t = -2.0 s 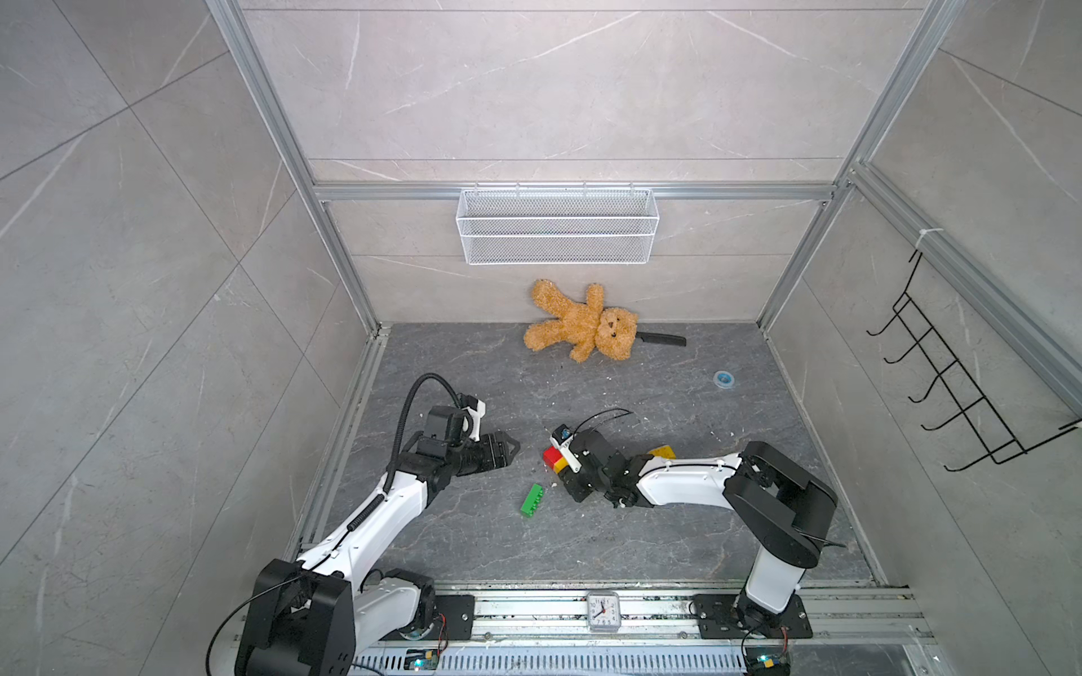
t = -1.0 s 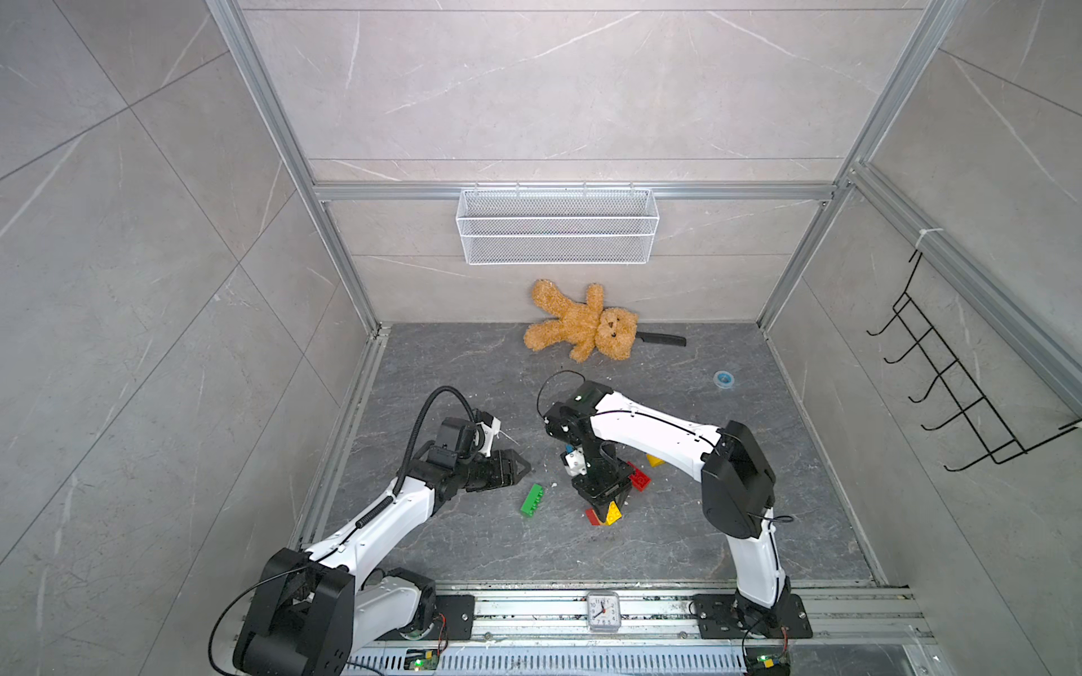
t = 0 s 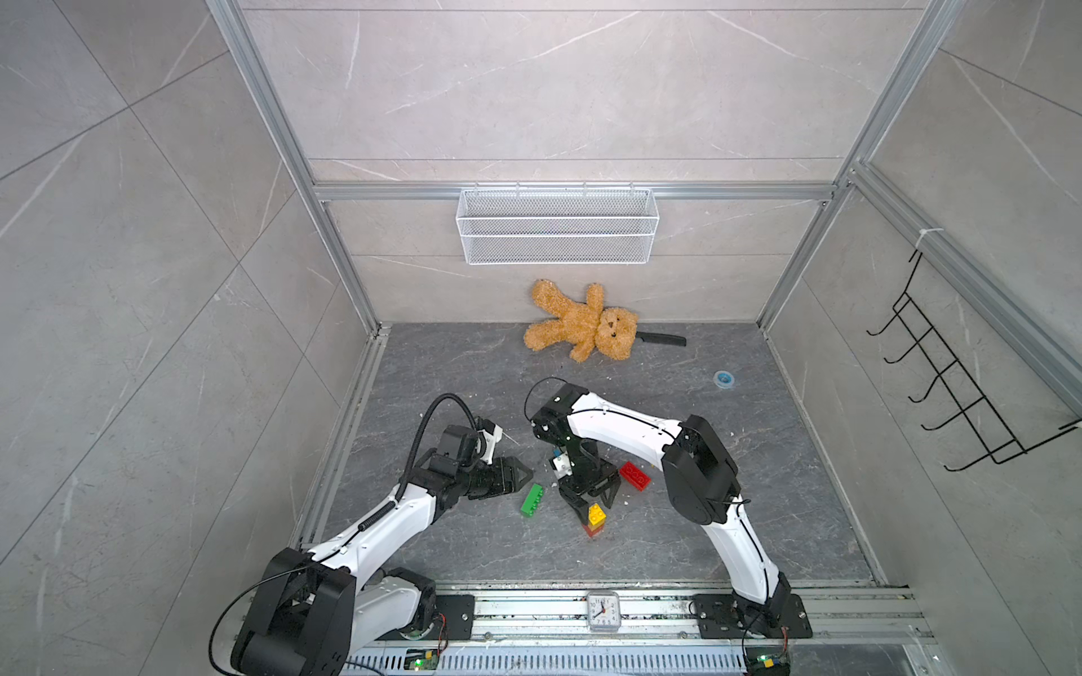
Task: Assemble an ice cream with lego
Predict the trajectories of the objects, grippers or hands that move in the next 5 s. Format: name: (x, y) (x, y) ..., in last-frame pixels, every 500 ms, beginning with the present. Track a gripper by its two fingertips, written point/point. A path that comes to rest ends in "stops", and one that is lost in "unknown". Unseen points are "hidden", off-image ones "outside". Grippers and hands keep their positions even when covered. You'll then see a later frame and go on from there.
red lego brick: (636, 477) (636, 477) (636, 477) (636, 478) (622, 482) (609, 486) (600, 488) (600, 488) (600, 488) (600, 484) (600, 460)
robot's left gripper: (510, 480)/(532, 475) (506, 476)/(529, 471) (503, 476)/(526, 470) (500, 475)/(524, 469) (499, 475)/(523, 469) (499, 476)/(523, 469) (500, 470)/(524, 464) stops
robot's right gripper: (587, 524)/(609, 507) (597, 464)/(627, 447) (622, 477)/(649, 463) (624, 483)/(642, 473) (616, 487)/(627, 482) (597, 493)/(606, 496) (615, 478)/(629, 485) (595, 484)/(620, 483) (595, 484)/(621, 479) (590, 490)/(614, 484) (589, 484)/(603, 481)

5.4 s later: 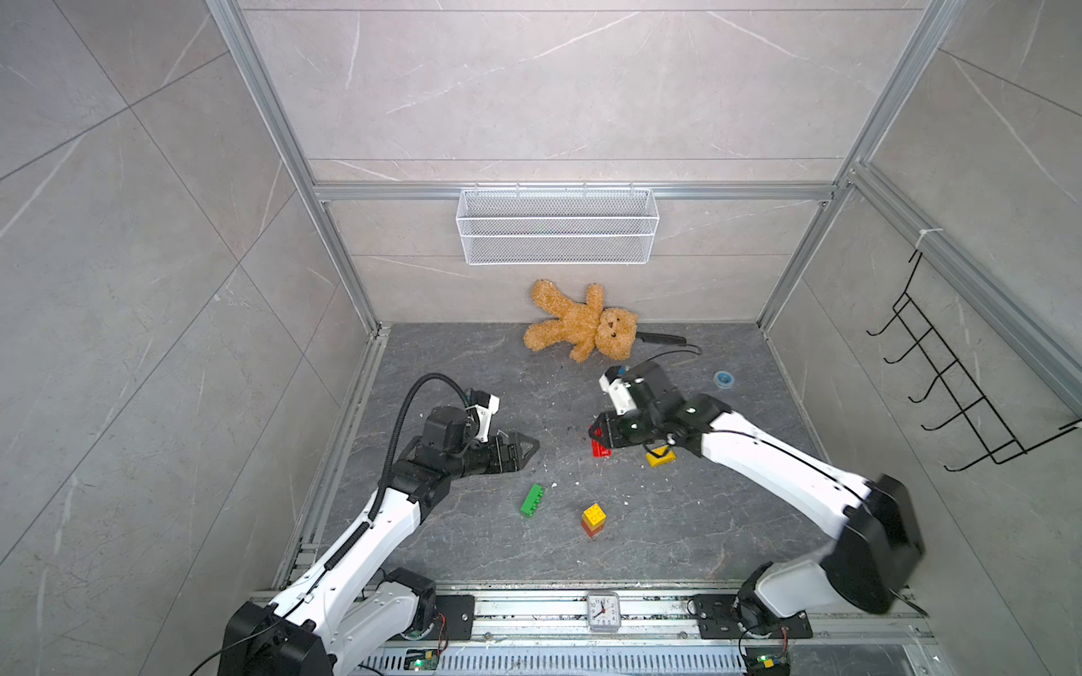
red lego brick: (600, 441) (592, 417) (588, 416) (589, 416) (591, 426) (590, 443) (578, 456) (578, 458) (569, 457) stops
robot's left gripper: (509, 447)/(538, 445) (577, 408)/(589, 428) (587, 408)/(592, 424) (591, 415)/(594, 423) (584, 398)/(592, 404) (578, 452)/(589, 457) (566, 456)/(589, 464) (503, 415)/(539, 415) (470, 464)/(506, 458) stops
robot's right gripper: (590, 434)/(602, 432) (584, 407)/(589, 405) (586, 405)/(587, 401) (586, 405)/(586, 399) (616, 392)/(635, 388) (643, 449)/(677, 452) (625, 465)/(656, 468) (579, 456)/(607, 457) (550, 453)/(577, 452) (556, 463)/(576, 457) (558, 460)/(573, 454)

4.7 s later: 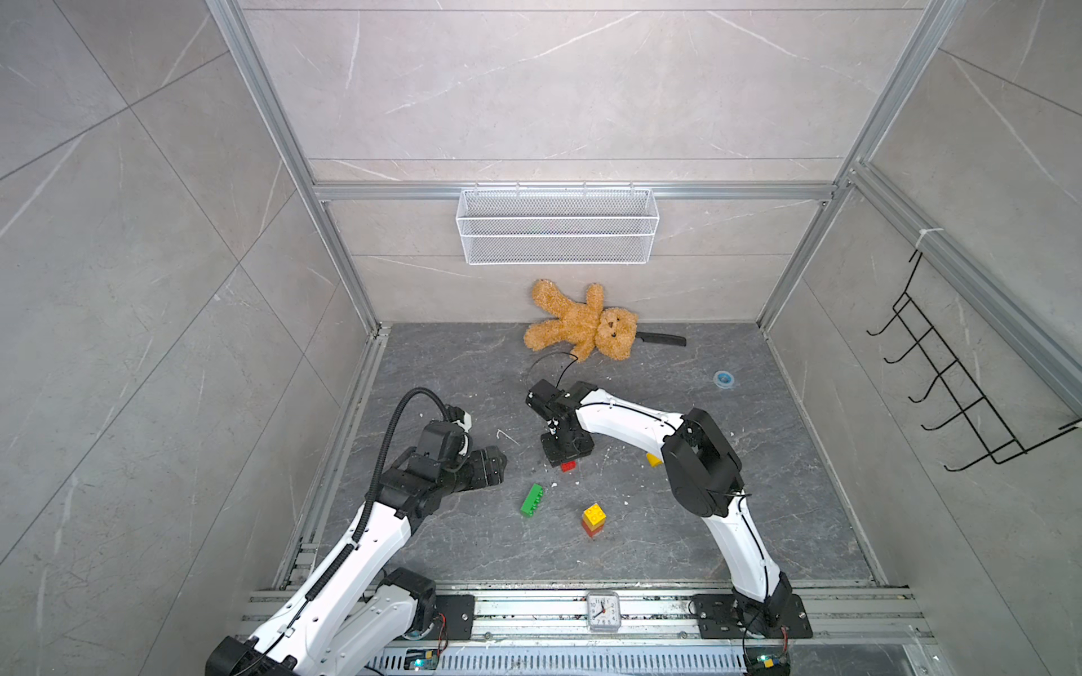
red lego brick: (563, 456) (569, 455) (586, 461) (604, 506) (597, 511) stops
robot's left gripper: (469, 467)/(505, 460) (469, 469)/(505, 463) (492, 478)/(516, 474) (513, 485)/(534, 484) (511, 486)/(532, 484) (511, 485)/(532, 484) (511, 484)/(531, 482) (509, 484)/(529, 482) stops
robot's right gripper: (555, 462)/(574, 455) (560, 459)/(572, 454) (586, 454)/(600, 448) (596, 511)/(609, 502) (588, 515)/(601, 506) (590, 517)/(603, 508) (590, 518)/(603, 509) (591, 521)/(603, 511) (590, 524)/(602, 513) (587, 525)/(603, 510) (579, 523)/(610, 496)

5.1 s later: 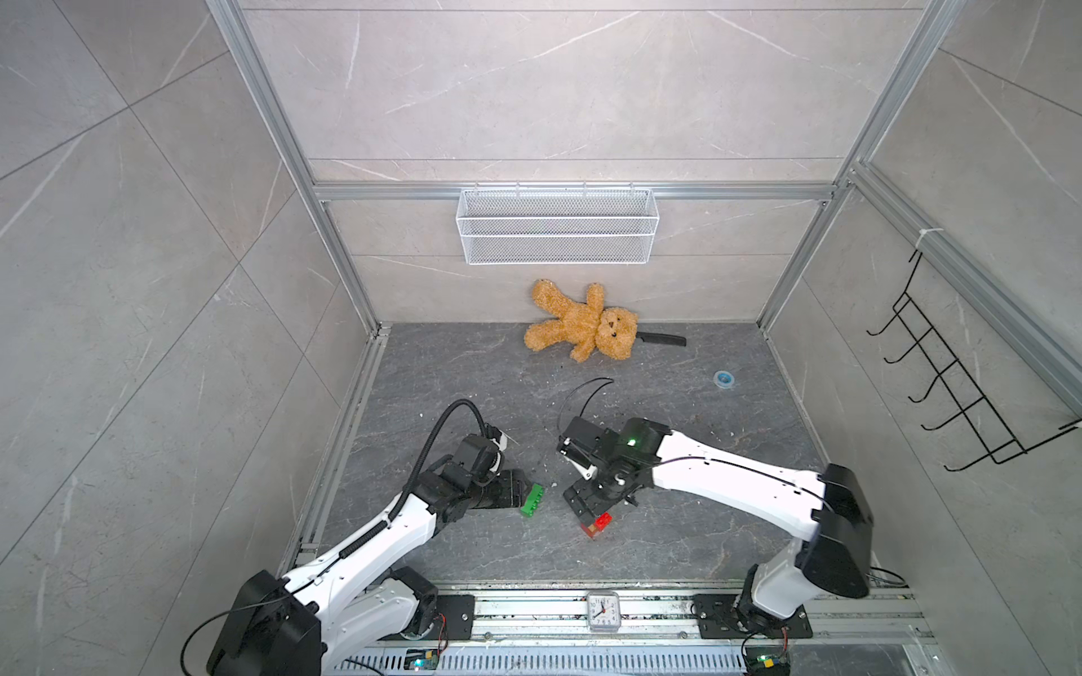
green lego brick: (533, 500) (533, 500) (536, 502) (564, 465) stops
robot's left gripper: (504, 489)/(531, 488) (519, 499)/(545, 503) (533, 501)/(543, 502) (564, 465)/(570, 463) (573, 465)/(580, 462) (558, 459)/(576, 453) (507, 458)/(538, 452) (486, 484)/(519, 477) stops
robot's right gripper: (577, 512)/(611, 486) (603, 482)/(639, 468) (604, 489)/(638, 477) (603, 484)/(636, 474) (601, 483)/(634, 474) (589, 476)/(621, 469) (564, 460)/(590, 458) (545, 463)/(572, 459) stops

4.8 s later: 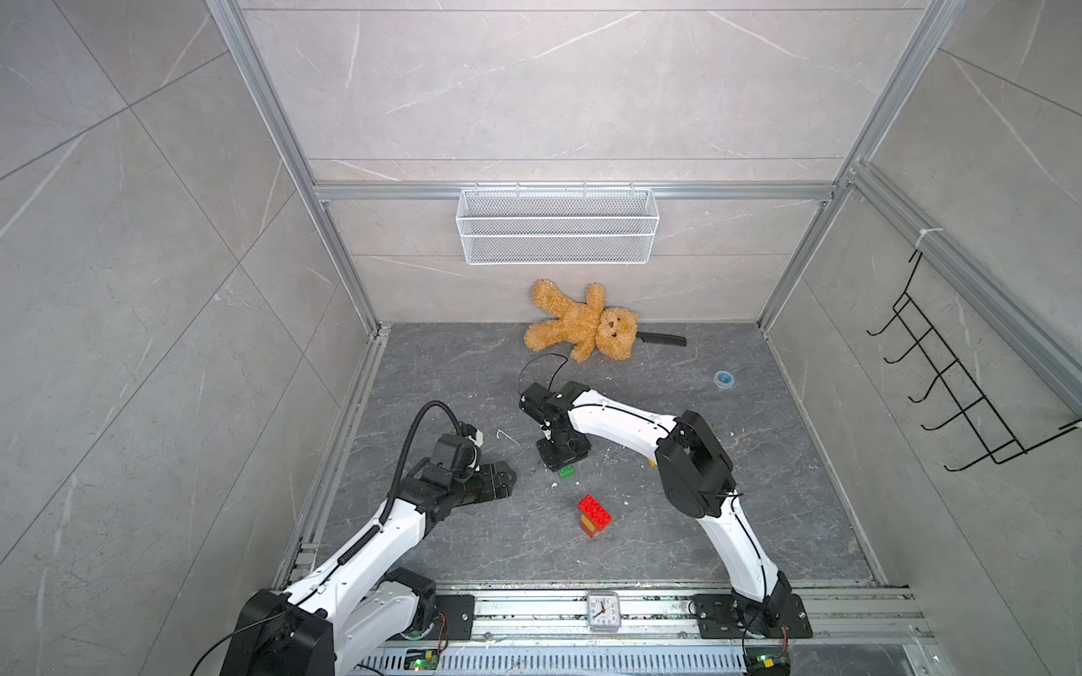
green lego brick: (561, 463) (563, 463) (563, 464) (563, 465) (569, 452) (594, 474) (603, 501) (599, 507) stops
robot's left gripper: (481, 484)/(514, 477) (481, 486)/(515, 478) (481, 485)/(515, 477) (481, 484)/(514, 477) (482, 485)/(514, 478) (505, 489)/(530, 486) stops
robot's right gripper: (555, 468)/(571, 461) (555, 464)/(568, 457) (555, 466)/(568, 459) (557, 468)/(570, 461) (560, 459)/(572, 451) (594, 474)/(606, 465) (593, 508)/(604, 496) stops

